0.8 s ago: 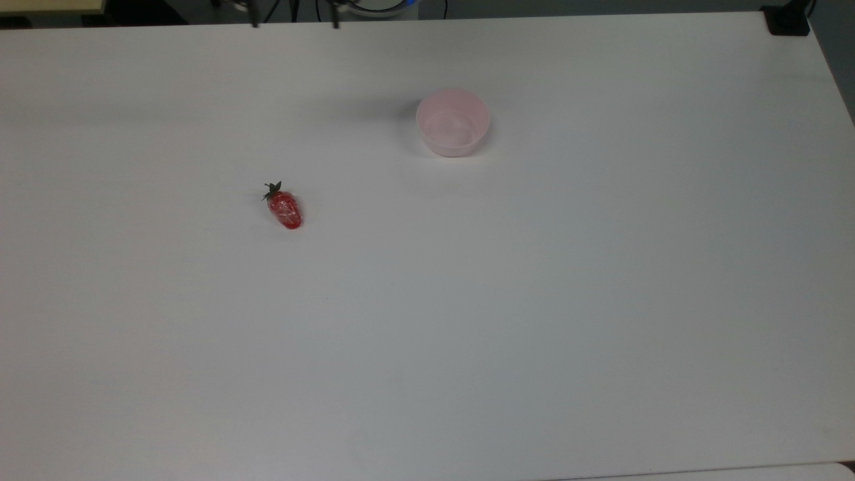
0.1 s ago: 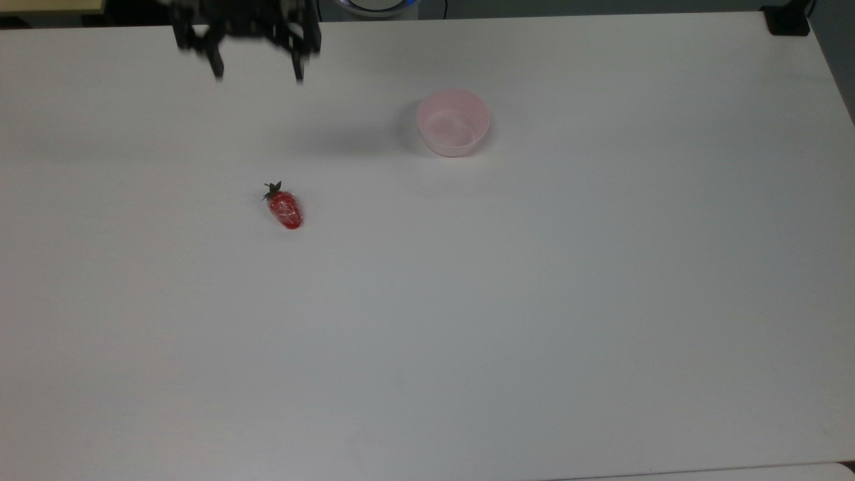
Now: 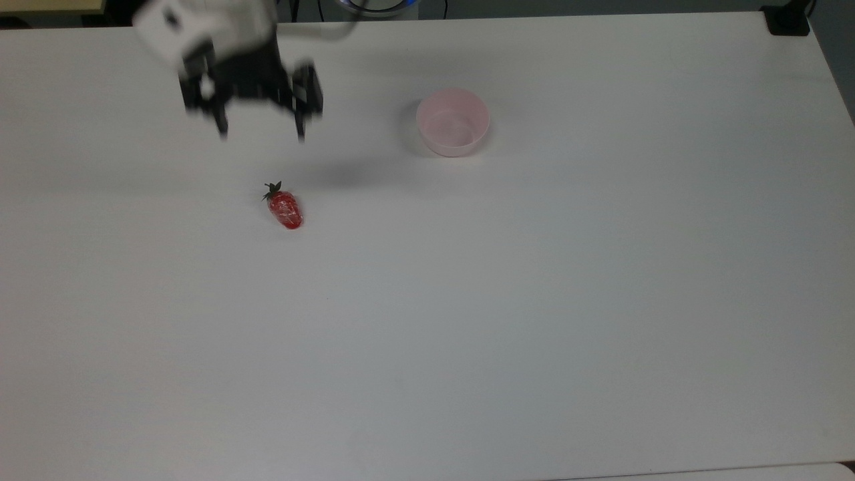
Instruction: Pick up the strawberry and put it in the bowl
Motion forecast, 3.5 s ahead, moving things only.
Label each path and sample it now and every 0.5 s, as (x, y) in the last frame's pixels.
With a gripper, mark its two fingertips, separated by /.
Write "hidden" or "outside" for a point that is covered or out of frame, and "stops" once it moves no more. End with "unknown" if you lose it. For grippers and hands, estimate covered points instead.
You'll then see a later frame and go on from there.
red strawberry: (283, 207) (283, 207) (283, 207) (284, 210) (313, 187) (379, 132) (445, 106) (458, 118)
gripper: (230, 128)/(299, 132) (256, 231)/(315, 224) (258, 218)/(312, 208) (270, 216)/(295, 210) (290, 203)/(315, 196) (363, 138)/(388, 129) (435, 108)/(457, 99) (427, 113)/(480, 99)

